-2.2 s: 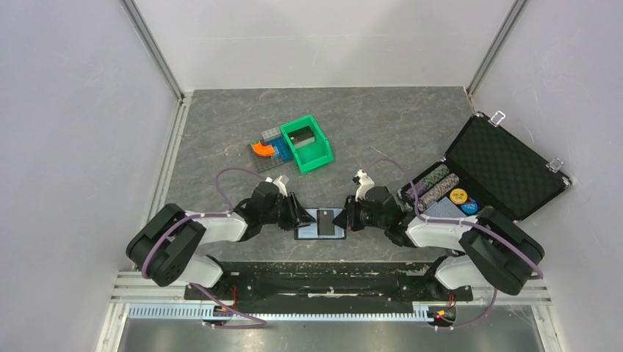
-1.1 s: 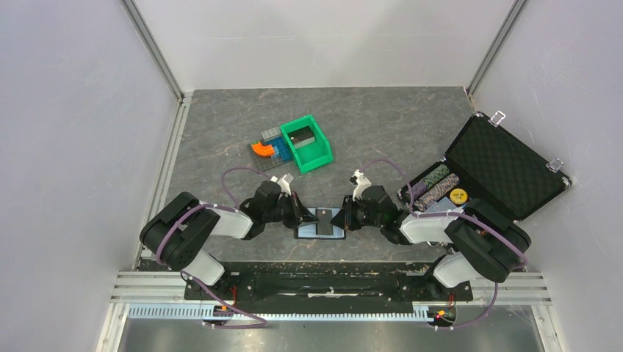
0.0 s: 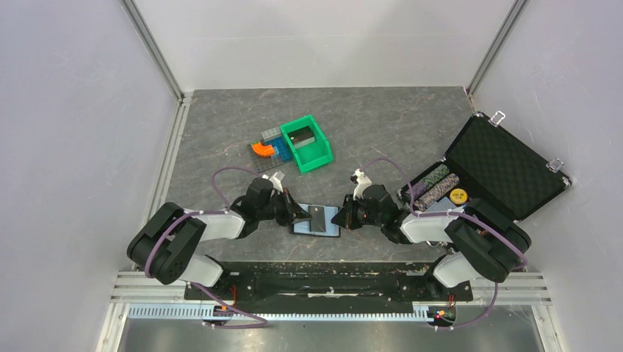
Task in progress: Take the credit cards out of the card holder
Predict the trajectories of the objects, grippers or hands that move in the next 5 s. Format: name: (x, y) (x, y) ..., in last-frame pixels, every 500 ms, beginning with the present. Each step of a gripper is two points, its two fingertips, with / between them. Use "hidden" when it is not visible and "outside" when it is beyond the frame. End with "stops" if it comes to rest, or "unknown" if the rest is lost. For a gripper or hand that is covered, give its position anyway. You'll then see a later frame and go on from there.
black credit card: (317, 219) (319, 219) (315, 217) (308, 215) (307, 216) (309, 217) (310, 218) (308, 213) (304, 200) (311, 196) (317, 206)
robot's left gripper: (311, 216)/(311, 216) (312, 217)/(312, 217) (307, 213)/(307, 213) (300, 209)/(300, 209) (300, 211)/(300, 211) (303, 212)/(303, 212) (306, 216)/(307, 215) (304, 212)/(304, 212) (296, 197)/(296, 197) (306, 195)/(306, 195) (304, 198)/(310, 197)
robot's right gripper: (333, 219)/(334, 219) (333, 219)/(334, 219) (333, 219)/(334, 219) (334, 221)/(336, 220) (332, 220)/(336, 219) (322, 219)/(326, 218) (321, 220)/(324, 219) (320, 219)/(324, 218) (316, 210)/(323, 207) (312, 208)/(316, 205) (323, 218)/(323, 218)

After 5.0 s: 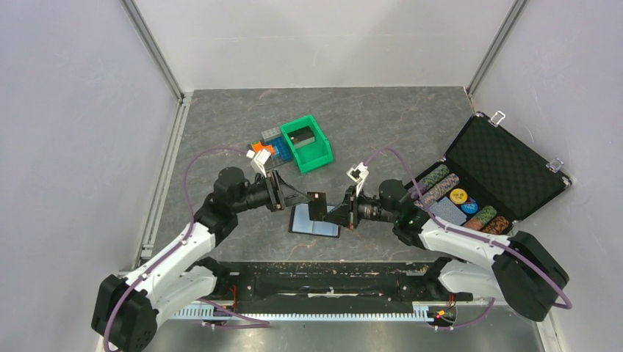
black credit card: (317, 206) (321, 235) (323, 241) (323, 242) (322, 226) (299, 172) (286, 139) (291, 130) (293, 129) (298, 130) (300, 132)
robot's left gripper: (304, 199)/(310, 197) (314, 216)/(320, 218) (317, 229)/(320, 230) (319, 232)/(319, 232) (317, 220)/(317, 220) (290, 167)/(290, 167) (278, 139)/(278, 139) (286, 129)/(286, 129) stops
robot's right gripper: (323, 218)/(323, 218) (333, 249)/(333, 249) (333, 250)/(333, 250) (333, 250)/(333, 250) (334, 242)/(336, 231) (337, 232)/(346, 215) (336, 231)/(346, 215) (335, 228)/(346, 211) (338, 228)/(350, 211) (341, 227)/(354, 209) (343, 227)/(356, 208)

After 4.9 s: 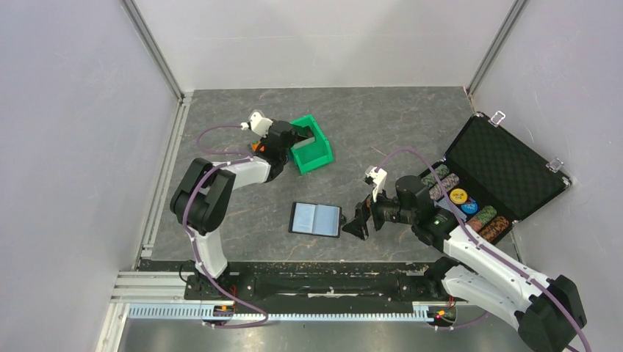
robot's left gripper: (290, 128)/(290, 128) (291, 130)/(291, 130) (290, 127)/(292, 125) (290, 126)/(294, 122) (292, 129)/(300, 124) (301, 166)/(310, 164) (299, 208)/(308, 206) (290, 216)/(298, 214) (293, 221)/(297, 220) (296, 226)/(299, 226) (296, 227)/(299, 226)
robot's right gripper: (342, 227)/(356, 209) (343, 227)/(357, 208) (344, 227)/(358, 208) (345, 225)/(359, 207) (343, 221)/(358, 205) (340, 221)/(357, 212) (333, 220)/(344, 217) (325, 221)/(338, 220) (323, 222)/(336, 220) stops

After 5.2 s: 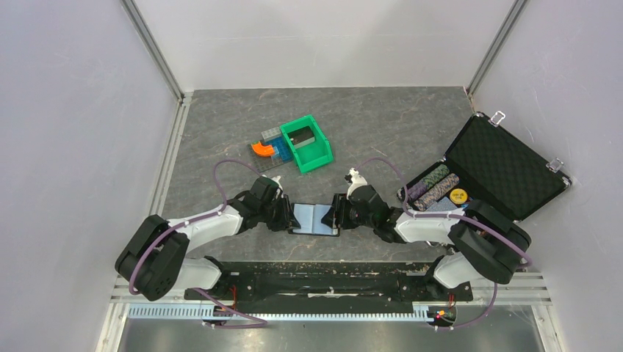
robot's left gripper: (296, 227)/(299, 226) (297, 227)/(300, 227) (297, 230)/(300, 229) (297, 231)/(301, 230) (291, 226)/(297, 224) (276, 216)/(284, 213) (291, 222)/(296, 221) (296, 223)/(300, 222) stops
robot's right gripper: (323, 220)/(333, 219) (324, 220)/(331, 219) (316, 216)/(321, 215) (316, 217)/(317, 217) (313, 219)/(318, 218) (301, 220)/(311, 218) (316, 215)/(328, 212) (320, 215)/(331, 213) (319, 216)/(330, 214) (316, 216)/(326, 216) (315, 217)/(324, 217)

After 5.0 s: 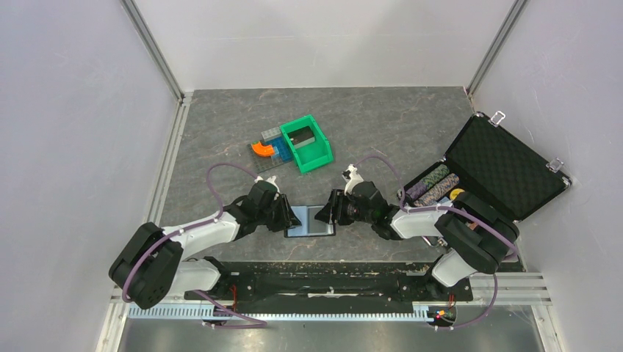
robot's left gripper: (296, 225)/(300, 223) (295, 225)/(300, 224) (290, 225)/(296, 223) (266, 217)/(275, 213) (268, 220)/(277, 215) (279, 222)/(286, 218) (286, 224)/(289, 222) stops
robot's right gripper: (315, 217)/(325, 216) (312, 216)/(319, 216) (308, 218)/(316, 217) (302, 214)/(309, 213) (293, 216)/(304, 214) (296, 216)/(303, 214) (302, 219)/(309, 218) (306, 217)/(313, 216) stops

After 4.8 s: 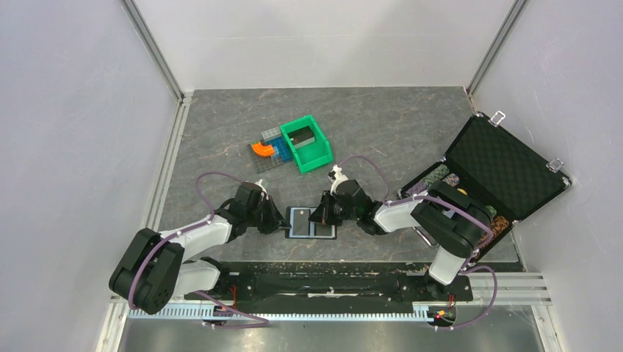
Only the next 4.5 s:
black credit card: (302, 223) (306, 222) (307, 222) (310, 221) (321, 219) (326, 222) (324, 237) (322, 241) stops
robot's left gripper: (290, 226)/(290, 226) (290, 226)/(290, 226) (290, 226)/(290, 226) (291, 226)/(291, 226) (291, 226)/(292, 225) (292, 213)/(297, 211) (305, 212)/(309, 211) (314, 221)/(316, 221) (314, 222)/(318, 223) (315, 226)/(318, 226)
robot's right gripper: (310, 219)/(310, 219) (315, 217)/(315, 217) (314, 217)/(314, 217) (318, 215)/(318, 215) (327, 213)/(327, 213) (332, 214)/(332, 214) (328, 228)/(328, 228) (328, 232)/(328, 232) (327, 236)/(327, 236) (327, 237)/(327, 237)

